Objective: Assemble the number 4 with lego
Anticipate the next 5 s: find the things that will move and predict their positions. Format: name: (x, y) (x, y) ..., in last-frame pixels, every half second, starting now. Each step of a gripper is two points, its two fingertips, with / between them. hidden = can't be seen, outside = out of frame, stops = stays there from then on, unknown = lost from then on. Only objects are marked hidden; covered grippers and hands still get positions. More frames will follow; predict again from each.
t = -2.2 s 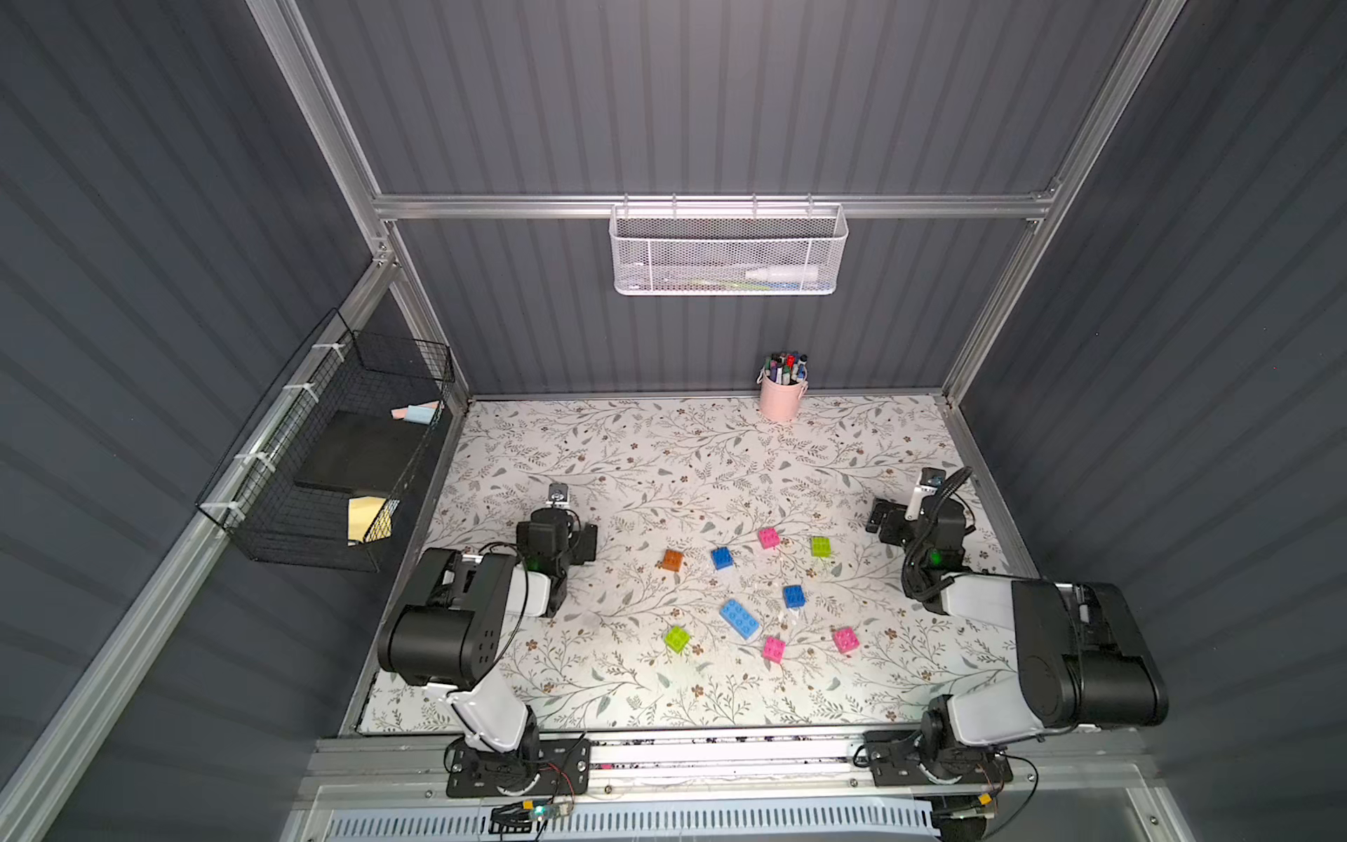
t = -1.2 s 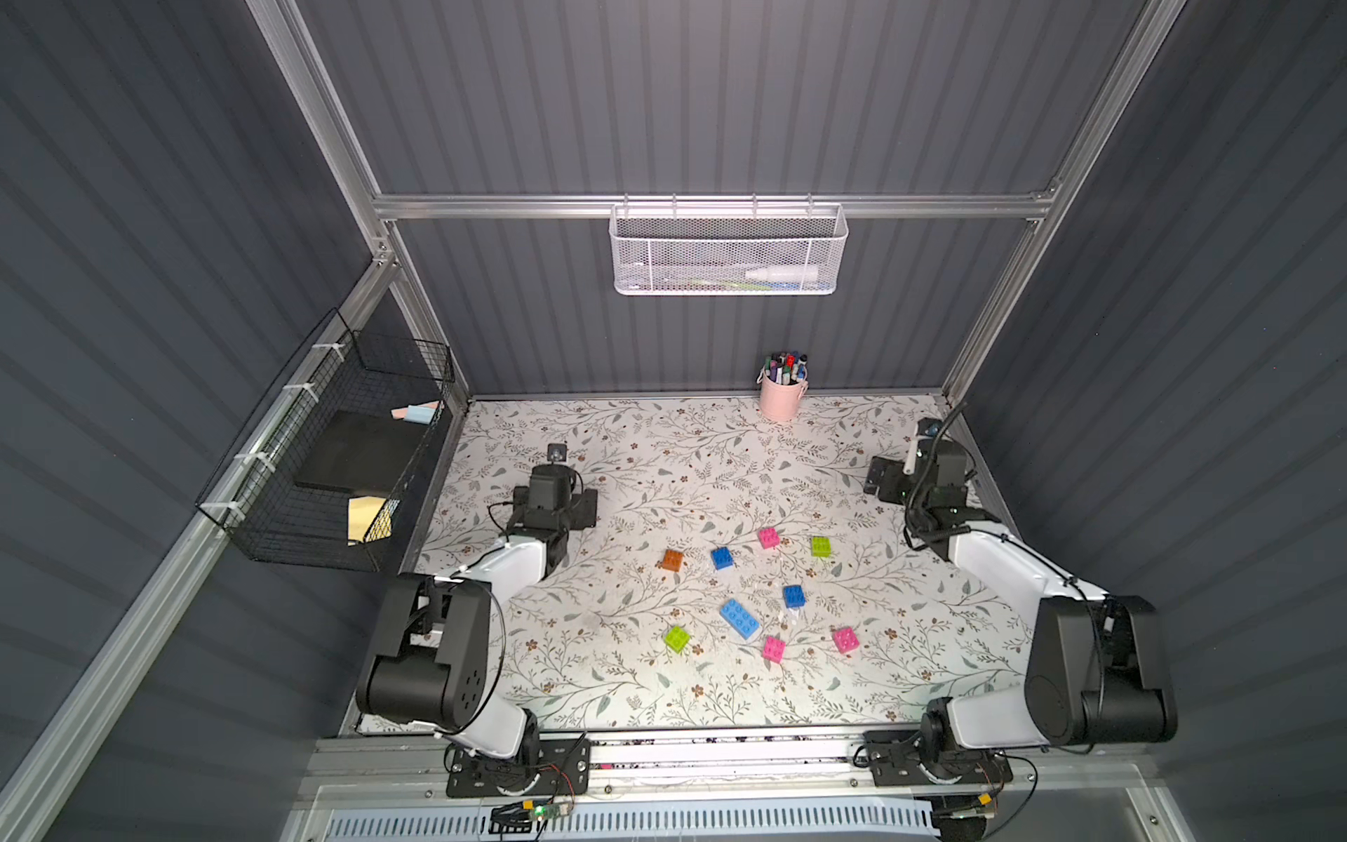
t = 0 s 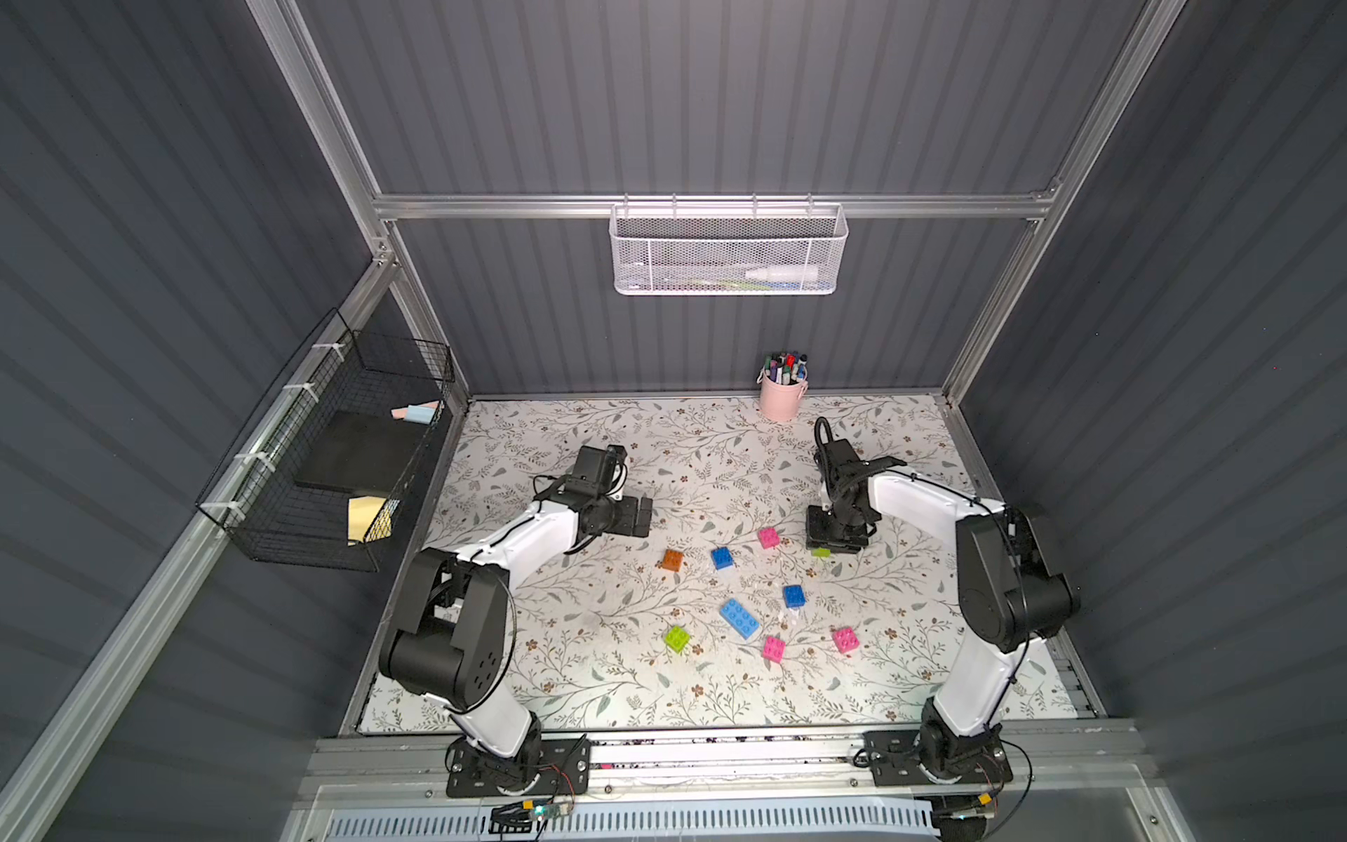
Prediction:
lime green square lego brick: (821, 549) (813, 548) (805, 547) (802, 545) (802, 547) (804, 549) (794, 568) (795, 591) stops
robot's right gripper: (806, 546)/(829, 550) (809, 540)/(822, 541) (801, 541)/(822, 543) (789, 533)/(811, 534) (788, 543)/(812, 543) (791, 546)/(808, 546) (784, 560)/(801, 560) (785, 594)/(802, 593) stops

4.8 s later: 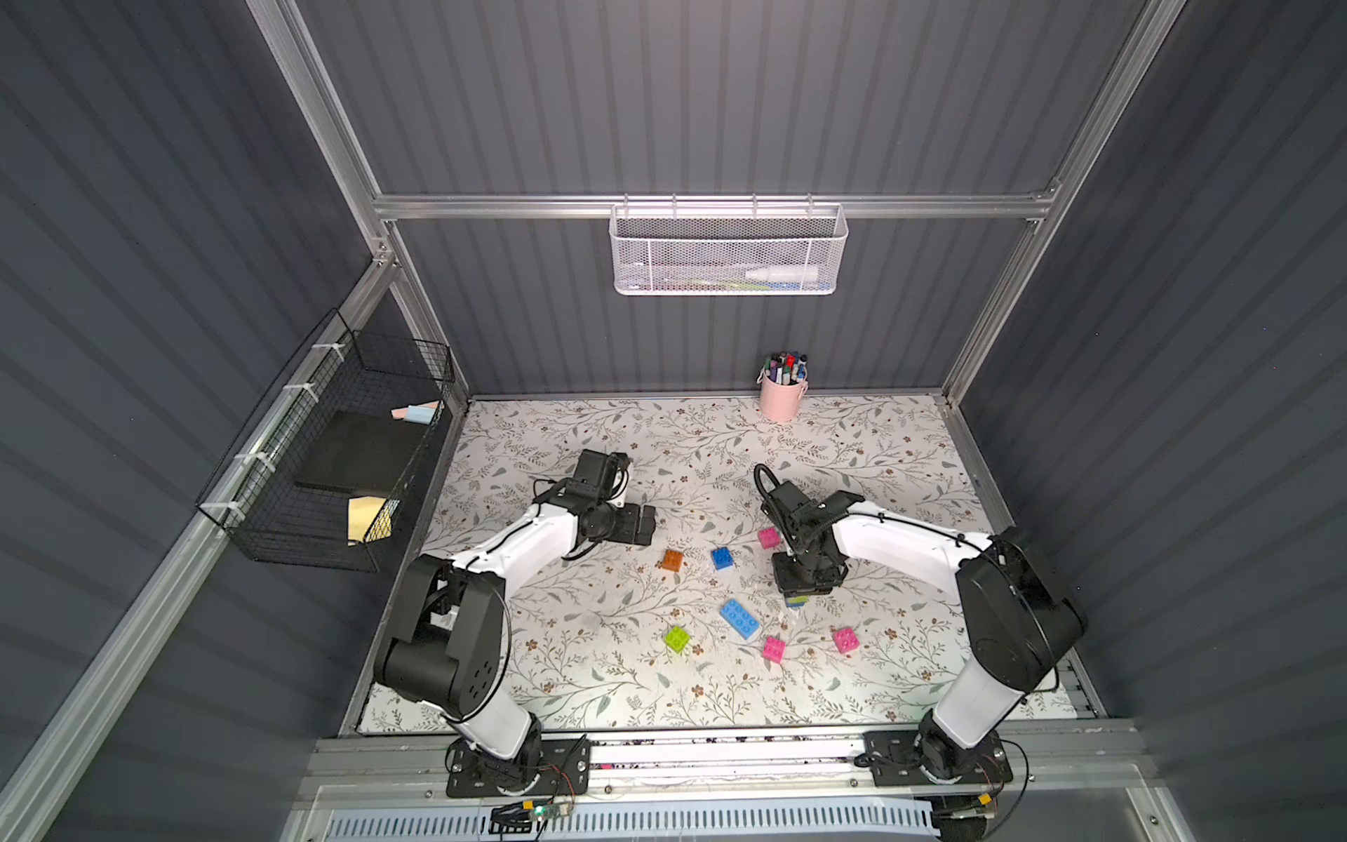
pink square lego brick: (844, 638) (844, 638) (844, 638) (844, 638) (844, 638) (844, 638) (833, 639) (830, 641) (831, 642) (828, 631) (825, 589)
robot's right gripper: (785, 595)/(802, 593) (788, 583)/(805, 583) (786, 570)/(805, 570) (782, 568)/(811, 568) (797, 572)/(851, 577) (807, 622)/(861, 635) (794, 625)/(841, 637) (806, 639)/(843, 642) (812, 635)/(840, 636) (817, 637)/(836, 637) (814, 584)/(833, 585)

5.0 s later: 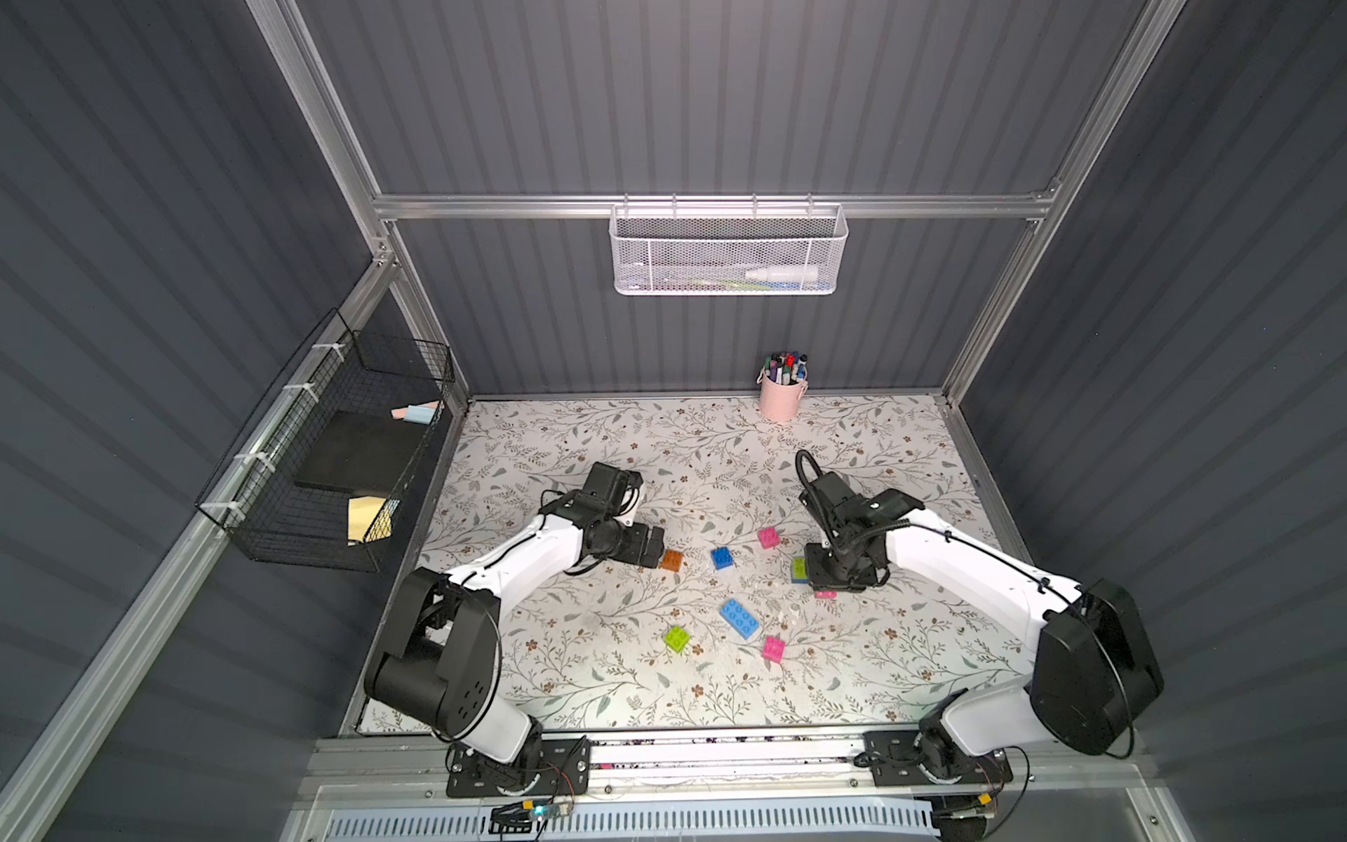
pink square lego brick: (825, 589) (823, 566) (816, 565) (815, 566) (815, 566) (815, 566) (815, 566) (812, 564) (815, 560) (843, 577) (848, 588)
robot's right gripper: (814, 584)/(833, 585) (810, 561)/(829, 561) (803, 560)/(820, 560) (801, 562)/(819, 562) (801, 561)/(819, 562) (801, 562)/(818, 562) (801, 561)/(819, 562) (797, 558)/(819, 559) (800, 557)/(820, 558) (820, 563)/(838, 564) (843, 597)/(865, 599)

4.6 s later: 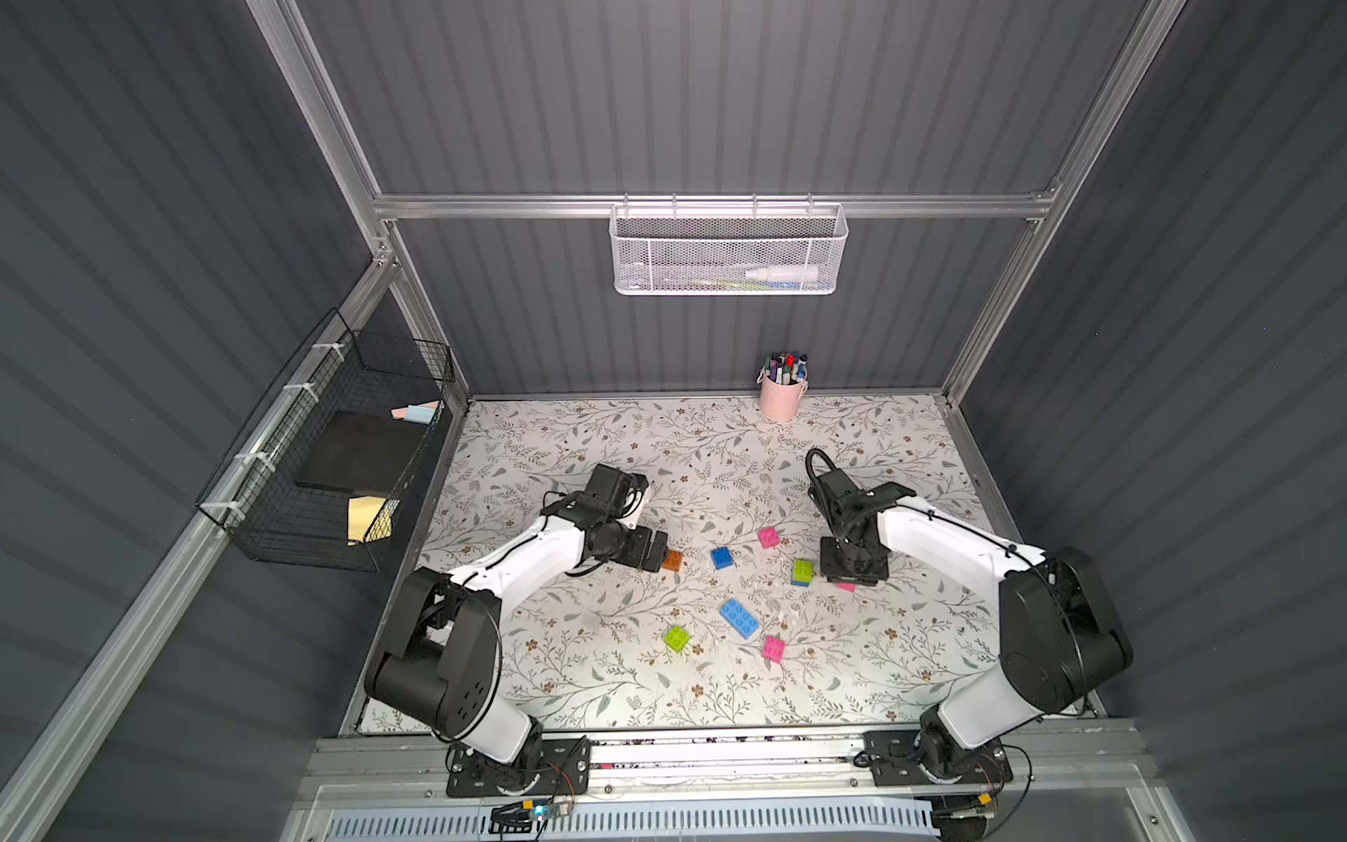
pink square lego brick: (848, 581) (848, 589) (848, 598) (848, 606) (851, 608) (852, 608) (848, 591) (836, 563) (826, 566) (816, 568) (814, 568)
robot's right gripper: (835, 578)/(854, 579) (842, 605)/(866, 608) (837, 601)/(865, 608) (837, 600)/(862, 607) (842, 601)/(864, 608) (843, 601)/(866, 608) (845, 600)/(863, 605) (818, 554)/(836, 558) (803, 563)/(820, 566) stops

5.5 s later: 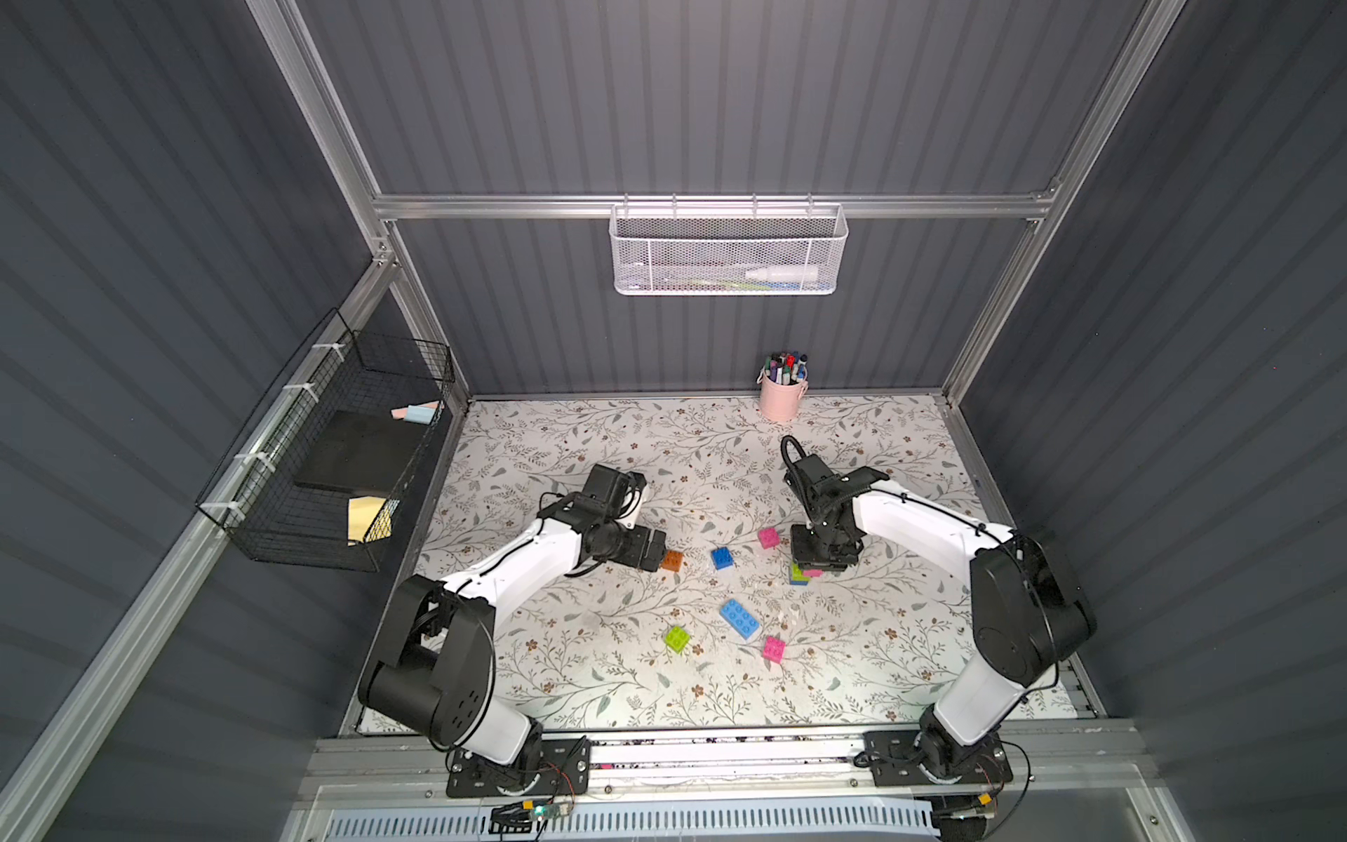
robot's left gripper: (618, 542)/(664, 554) (618, 542)/(664, 554) (621, 544)/(667, 558) (682, 567)/(716, 606) (711, 591)/(730, 643) (720, 586)/(736, 642) (734, 572)/(756, 624) (722, 576)/(742, 618) (726, 594)/(739, 634) (730, 591)/(741, 626) (730, 598)/(738, 623)
robot's right gripper: (800, 568)/(818, 568) (798, 568)/(822, 569) (794, 550)/(829, 552) (811, 555)/(852, 558) (828, 555)/(871, 561) stops

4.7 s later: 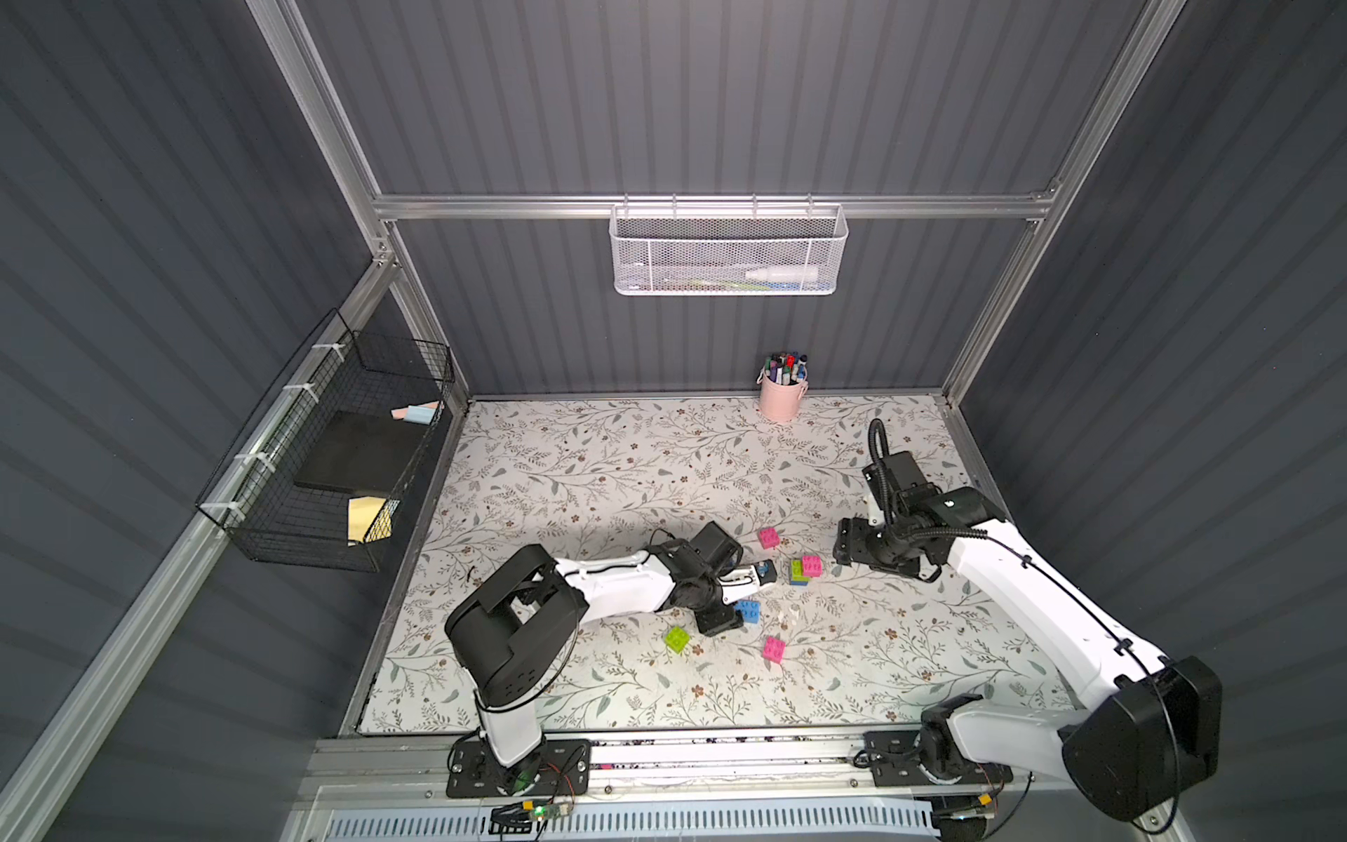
light blue long lego brick: (741, 610) (741, 608) (741, 605) (751, 593) (772, 568) (783, 564) stops
robot's left gripper: (730, 597)/(740, 626) (731, 599)/(738, 621) (732, 603)/(737, 617) (728, 599)/(732, 613) (762, 564)/(765, 578) (772, 563)/(775, 576) stops
robot's right gripper: (834, 552)/(877, 561) (835, 557)/(877, 566) (835, 559)/(877, 568) (827, 561)/(870, 573) (821, 569)/(868, 587) (819, 578)/(864, 600) (815, 566)/(857, 588) (809, 564)/(850, 585) (803, 568)/(844, 587) stops

